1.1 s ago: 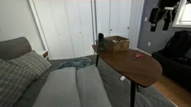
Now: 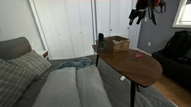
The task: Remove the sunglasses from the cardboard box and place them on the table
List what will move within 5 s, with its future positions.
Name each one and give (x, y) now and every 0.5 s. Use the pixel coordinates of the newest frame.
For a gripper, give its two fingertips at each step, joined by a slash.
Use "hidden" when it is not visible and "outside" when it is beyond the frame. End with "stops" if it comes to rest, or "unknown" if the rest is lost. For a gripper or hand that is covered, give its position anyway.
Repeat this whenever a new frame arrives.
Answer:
dark sunglasses: (118, 41) (118, 41) (118, 41) (118, 41) (118, 41) (118, 41) (118, 41) (118, 42) (118, 38) (119, 33) (121, 29)
gripper: (137, 24)/(131, 25) (133, 28)/(128, 29) (130, 32)/(126, 33) (122, 40)/(119, 41) (124, 35)/(121, 36) (121, 37)/(118, 39) (117, 41)/(115, 43) (116, 43)/(115, 44) (114, 42)/(114, 43) (114, 37)/(114, 37) (115, 23)/(115, 23)

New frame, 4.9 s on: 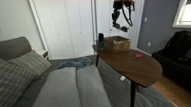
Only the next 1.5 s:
dark sunglasses: (121, 28) (126, 34) (135, 48) (140, 62)
gripper: (114, 24)/(114, 24) (119, 31)/(118, 31) (127, 43)/(127, 44) (135, 57)/(135, 57)

